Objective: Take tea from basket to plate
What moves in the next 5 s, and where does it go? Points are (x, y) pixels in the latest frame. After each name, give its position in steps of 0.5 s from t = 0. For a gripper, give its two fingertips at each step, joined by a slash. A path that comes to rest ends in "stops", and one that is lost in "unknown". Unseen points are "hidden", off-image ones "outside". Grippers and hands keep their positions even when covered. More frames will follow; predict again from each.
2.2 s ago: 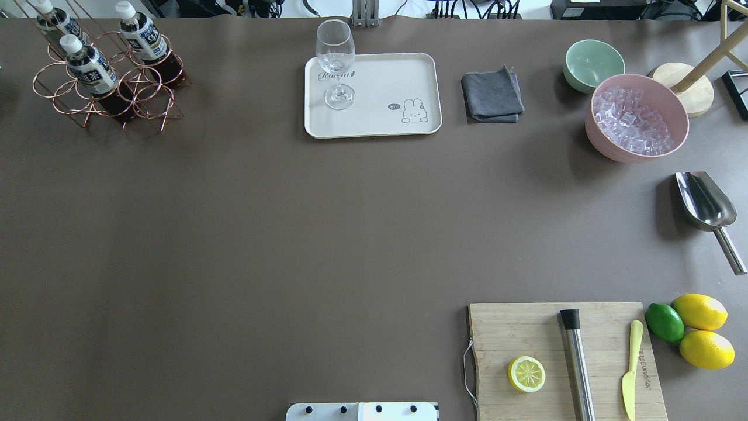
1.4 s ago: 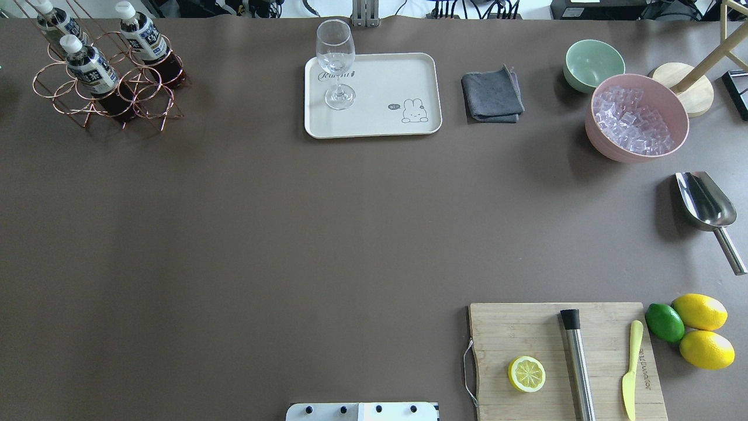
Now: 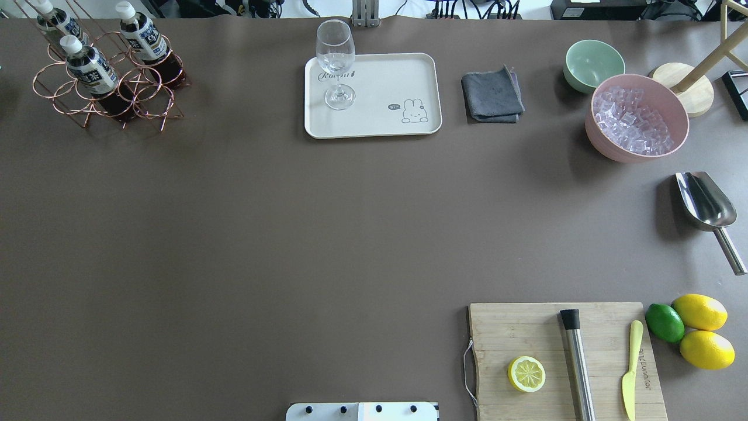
copper wire basket: (103, 72) (103, 72) (103, 72) (103, 72) (103, 72) (103, 72) (103, 72) (98, 70) (85, 61) (72, 67) (88, 101)
tea bottle with white cap: (152, 47) (152, 47) (152, 47) (152, 47) (152, 47) (152, 47) (152, 47) (147, 43) (136, 33) (127, 35) (141, 61)
tea bottle with white cap: (101, 80) (101, 80) (101, 80) (101, 80) (101, 80) (101, 80) (100, 79) (95, 77) (81, 69) (63, 74) (79, 108)
tea bottle with white cap: (68, 40) (68, 40) (68, 40) (68, 40) (68, 40) (68, 40) (67, 40) (62, 38) (47, 30) (29, 32) (33, 64)
robot's left gripper: outside outside outside outside/(25, 0) outside/(24, 4) outside outside outside outside outside outside/(4, 13)

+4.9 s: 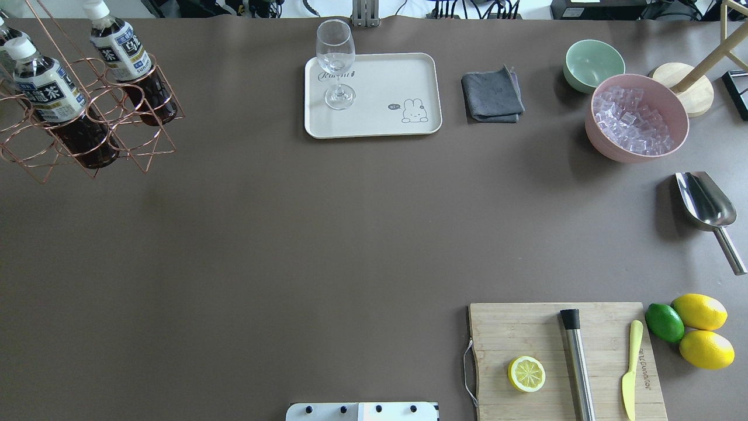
copper wire basket: (77, 103) (122, 114) (172, 146) (214, 176) (250, 203) (286, 230) (314, 241) (341, 250) (352, 255) stops
tea bottle with white cap: (132, 64) (169, 70) (210, 96) (252, 127) (294, 160) (336, 194) (366, 207) (394, 217) (405, 223) (406, 230) (406, 230)
tea bottle with white cap: (63, 105) (121, 125) (176, 159) (219, 189) (253, 216) (288, 244) (316, 256) (343, 266) (353, 271) (355, 277) (355, 277)
tea bottle with white cap: (26, 61) (62, 89) (111, 134) (155, 164) (195, 184) (235, 203) (266, 213) (294, 221) (305, 225) stops
robot's left gripper: outside (34, 30)/(35, 42) (95, 81)/(99, 93) (150, 113)/(154, 125) (219, 134)/(221, 149) (270, 146)/(272, 162) (302, 158)/(303, 173) (335, 180)/(335, 196) (351, 199)/(350, 215) stops
robot's right gripper: outside outside outside outside outside outside outside outside (672, 116)/(721, 136) (556, 108)/(603, 134) (459, 127)/(506, 155)

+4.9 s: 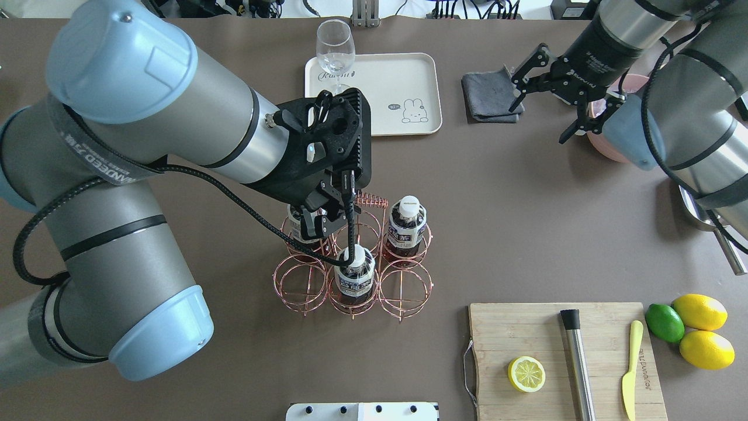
copper wire basket: (353, 258) (353, 258) (353, 258) (354, 258) (356, 257) (358, 256) (361, 252) (358, 253) (345, 242) (325, 211) (305, 179)
tea bottle with white cap: (406, 230) (406, 229) (406, 229) (405, 229) (405, 227) (406, 219) (409, 181) (410, 129) (410, 96) (412, 84) (413, 72)
tea bottle with white cap: (355, 277) (355, 276) (355, 276) (356, 276) (357, 275) (360, 273) (364, 269) (360, 271) (347, 261) (327, 230) (307, 198)
tea bottle with white cap: (307, 229) (307, 228) (307, 228) (307, 228) (307, 227) (306, 227) (306, 227) (306, 227) (296, 216) (272, 187) (247, 158)
robot's left gripper: (355, 198)/(355, 213) (355, 197)/(355, 212) (354, 197)/(354, 212) (351, 197)/(351, 212) (348, 198)/(348, 214) (349, 198)/(349, 214) (349, 199)/(349, 214) (349, 199)/(349, 215) (351, 199)/(351, 214) (338, 180)/(339, 197) (258, 91)/(259, 108)
robot's right gripper: (484, 120)/(530, 149) (408, 157)/(456, 183) (392, 182)/(439, 206) (393, 196)/(426, 212) (395, 207)/(416, 217) (399, 197)/(418, 207) (414, 145)/(434, 158) (413, 78)/(432, 93) (428, 47)/(445, 60) (441, 38)/(456, 48) (417, 36)/(433, 44)

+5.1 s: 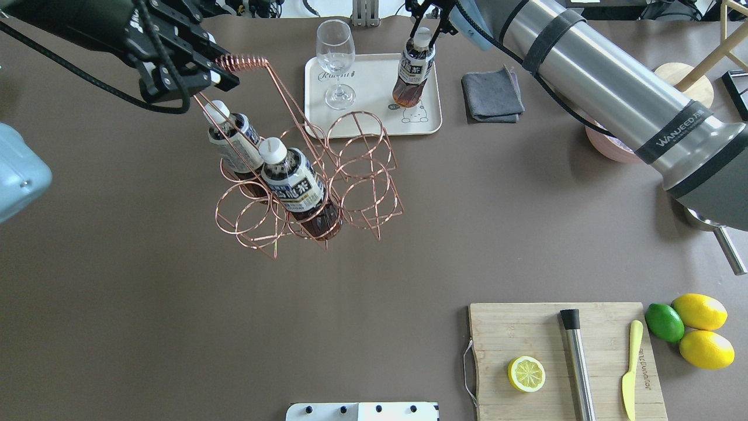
copper wire basket: (299, 171) (235, 121) (170, 71) (128, 47) (102, 43) (92, 61) (94, 60) (94, 58) (94, 61) (93, 63) (97, 71)
tea bottle with white cap: (414, 69) (407, 71) (401, 74) stops
tea bottle with white cap: (302, 189) (235, 135) (168, 81) (123, 55) (94, 51) (81, 65) (83, 66) (85, 65) (83, 66) (82, 70) (89, 87)
tea bottle with white cap: (241, 150) (179, 97) (117, 44) (76, 18) (52, 13) (50, 26) (53, 27) (54, 27) (52, 29) (50, 32) (49, 51)
robot's left gripper: (221, 60)/(224, 76) outside/(130, 5) outside outside outside outside outside outside outside outside outside
robot's right gripper: (411, 38)/(427, 46) (403, 44)/(419, 51) (388, 36)/(422, 51) (382, 45)/(428, 64) (462, 68)/(509, 80) (595, 134)/(642, 134) outside outside outside outside outside

